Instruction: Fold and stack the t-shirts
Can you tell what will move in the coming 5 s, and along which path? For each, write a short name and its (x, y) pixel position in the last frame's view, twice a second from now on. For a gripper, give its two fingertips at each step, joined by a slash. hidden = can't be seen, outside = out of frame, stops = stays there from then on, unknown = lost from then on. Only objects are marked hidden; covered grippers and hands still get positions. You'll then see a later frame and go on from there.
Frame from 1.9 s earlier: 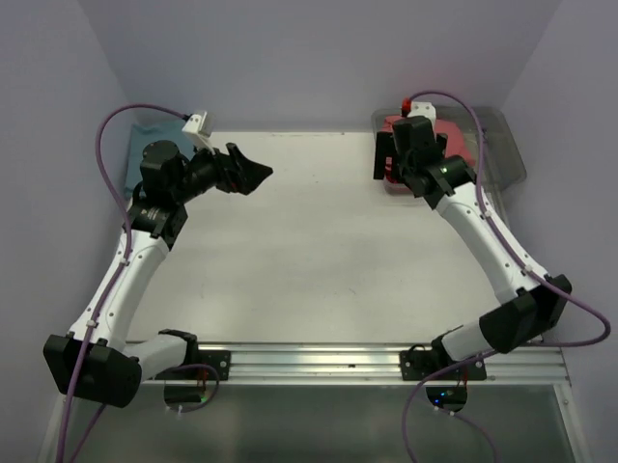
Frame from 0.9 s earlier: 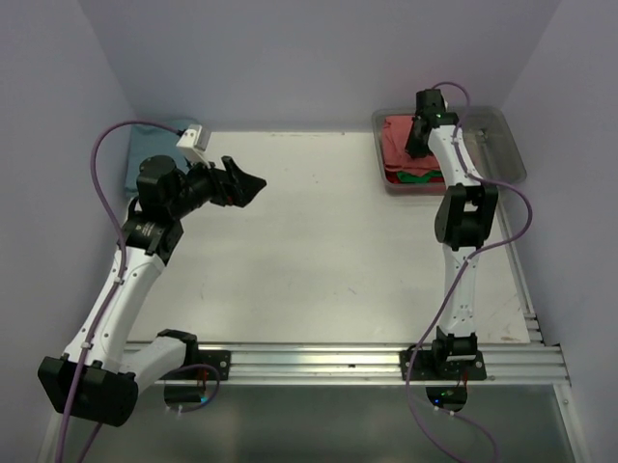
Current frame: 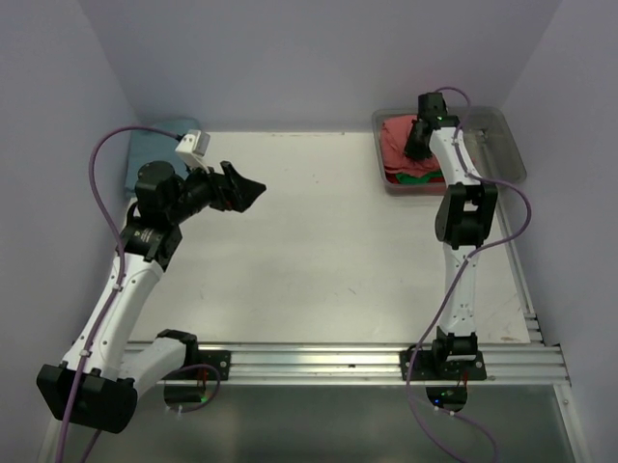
salmon pink t-shirt: (423, 146) (417, 150) (388, 185) (348, 192) (300, 216) (265, 241) (282, 230) (297, 222) (305, 222) (309, 222) (308, 214)
left gripper: (266, 187)/(253, 190) (266, 187)/(253, 190) (266, 187)/(253, 190) (260, 186)/(249, 190) (257, 186)/(247, 190) (253, 184)/(244, 191) (259, 197)/(246, 204) (265, 213)/(250, 219) (271, 231)/(257, 236) (276, 232)/(267, 236) (276, 204)/(272, 207)
right gripper: (410, 156)/(415, 158) (420, 141)/(423, 145) (374, 125)/(377, 129) (348, 153)/(351, 157) (312, 177)/(315, 181) (280, 172)/(282, 176) (302, 187)/(306, 190) (317, 198)/(322, 200) (317, 197)/(322, 199) (317, 197)/(322, 199) (324, 198)/(329, 200)

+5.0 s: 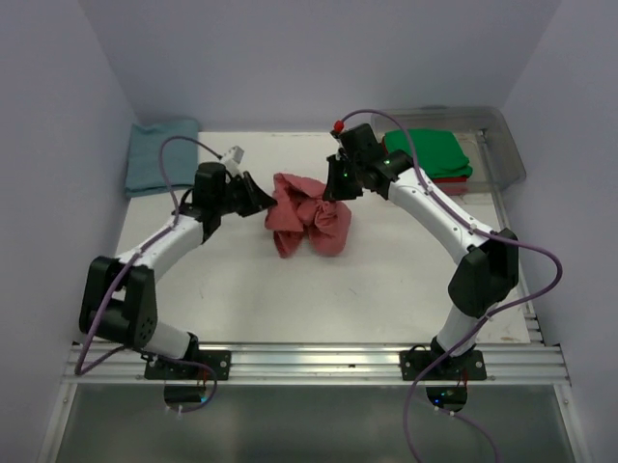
salmon pink t-shirt: (308, 213) (268, 182) (279, 196) (276, 190) (275, 189) (279, 190) (279, 189) (277, 190) (286, 201) (314, 242) (324, 260)
left gripper: (276, 202)/(272, 205) (253, 136)/(250, 140) (250, 128)/(247, 132) (256, 119)/(252, 123) (254, 115)/(250, 119) (250, 116)/(247, 120) (247, 116)/(244, 120) (244, 119)/(241, 123) (232, 148)/(229, 151) (206, 189)/(204, 199) (227, 238)/(223, 244)
right gripper: (324, 198)/(329, 200) (326, 194)/(331, 197) (320, 211)/(341, 208) (293, 272)/(313, 263) (273, 249)/(289, 243) (292, 251)/(304, 246) (302, 251)/(311, 247) (308, 256)/(314, 254) (353, 212)/(356, 214) (381, 192)/(384, 196) (382, 197)/(386, 201)

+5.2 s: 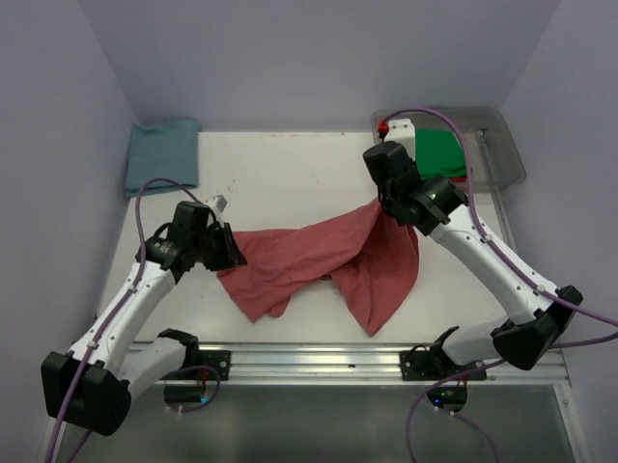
salmon pink t-shirt: (325, 262) (323, 266) (323, 266) (323, 266) (323, 266) (323, 266) (314, 251) (302, 231) (297, 213) (294, 199) (294, 197)
left gripper: (246, 261)/(239, 264) (283, 309)/(268, 306) (283, 323)/(270, 317) (287, 318)/(275, 313) (288, 320)/(277, 315) (285, 315)/(279, 312) (231, 242)/(228, 244) (170, 155)/(168, 160) (175, 97)/(171, 101) (234, 76)/(230, 79) (237, 78)/(234, 82)
right gripper: (380, 202)/(384, 205) (369, 208)/(373, 212) (372, 213)/(376, 216) (373, 213)/(377, 217) (373, 213)/(377, 217) (374, 215)/(378, 219) (394, 189)/(397, 193) (417, 153)/(419, 157) (414, 103)/(417, 107) (354, 90)/(357, 95) (336, 94)/(339, 98)

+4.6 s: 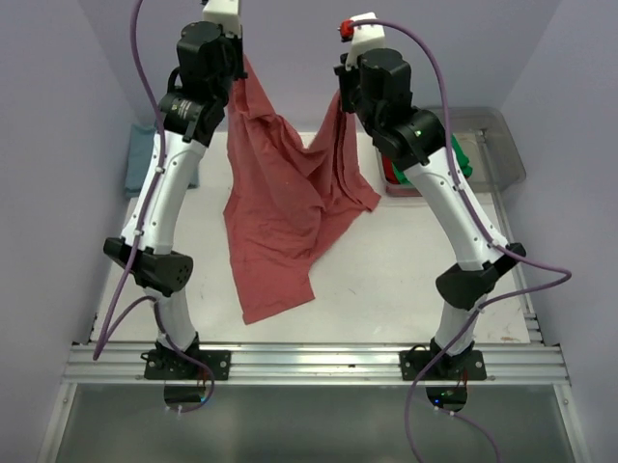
salmon pink t-shirt: (289, 195) (295, 198) (302, 201) (287, 170) (255, 147) (254, 202) (260, 215) (271, 226) (278, 237) stops
left gripper: (243, 73)/(239, 76) (235, 80)/(232, 84) (227, 87)/(224, 91) (183, 91)/(180, 95) (148, 143)/(144, 147) (200, 243)/(196, 247) (203, 265)/(199, 270) (201, 273)/(195, 278) (211, 247)/(196, 259) (226, 204)/(212, 213) (243, 189)/(230, 196)
right gripper: (342, 94)/(345, 97) (333, 94)/(336, 98) (325, 94)/(328, 98) (343, 96)/(345, 101) (371, 146)/(375, 150) (359, 233)/(364, 236) (368, 256)/(373, 258) (380, 272)/(387, 272) (374, 256)/(392, 252) (378, 203)/(394, 205) (378, 166)/(389, 169)

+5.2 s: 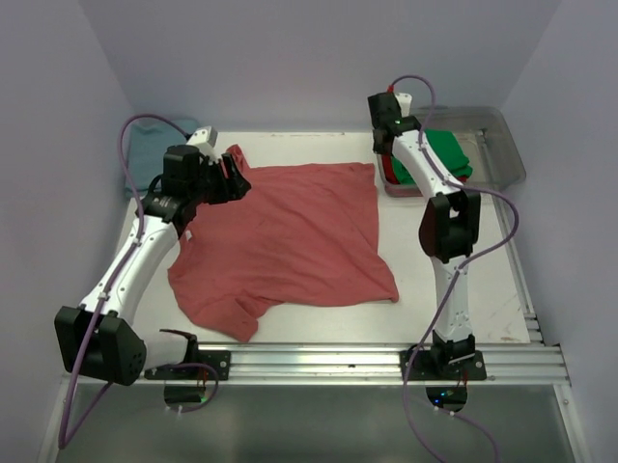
clear plastic bin: (448, 150) (444, 157) (442, 180) (446, 191) (446, 191) (446, 191) (448, 190) (465, 201) (484, 208) stops
green t-shirt: (427, 155) (425, 166) (426, 193) (432, 209) (432, 209) (432, 209) (435, 208) (456, 216) (481, 224) stops
dark red t-shirt: (425, 160) (422, 171) (426, 199) (434, 217) (434, 217) (434, 217) (439, 215) (459, 222) (480, 230) (488, 230) (488, 228)
left gripper: (251, 186)/(238, 193) (248, 184)/(236, 192) (250, 187)/(238, 194) (251, 191)/(238, 198) (250, 192)/(238, 198) (250, 192)/(237, 199) (248, 192)/(237, 199) (248, 194)/(237, 200) (249, 196)/(237, 203) (250, 200)/(238, 206) (250, 203)/(238, 208)
right gripper: (376, 151)/(384, 154) (398, 194)/(405, 195) (424, 238)/(432, 240) (462, 246)/(470, 250) (418, 203)/(428, 205) (377, 172)/(389, 174) (377, 185)/(385, 185) (396, 208)/(405, 207) (408, 213)/(418, 216) (446, 268)/(455, 271) (447, 290)/(456, 290)

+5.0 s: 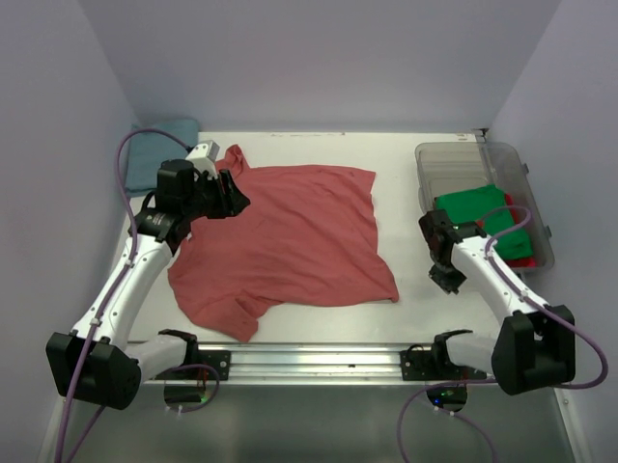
salmon pink t-shirt: (278, 240) (278, 240) (278, 240) (278, 240) (278, 240) (278, 240) (288, 240) (307, 226) (310, 223) stops
clear plastic bin: (484, 207) (476, 183) (470, 162) stops
green t-shirt: (485, 224) (477, 194) (470, 176) stops
dark red t-shirt: (489, 230) (480, 200) (474, 182) stops
left gripper: (250, 203)/(238, 208) (250, 203)/(238, 208) (248, 204)/(237, 210) (248, 205)/(237, 210) (248, 205)/(237, 210) (246, 205)/(236, 211) (246, 206)/(236, 211) (249, 209)/(238, 214) (250, 204)/(240, 210) (273, 256)/(262, 258) (305, 329)/(290, 324)
right gripper: (447, 292)/(456, 292) (452, 253)/(458, 257) (447, 234)/(453, 238) (423, 214)/(432, 215) (364, 178)/(374, 178) (361, 185)/(367, 186) (379, 170)/(383, 171) (384, 152)/(389, 156) (368, 132)/(376, 136) (371, 169)/(384, 172) (383, 226)/(400, 229)

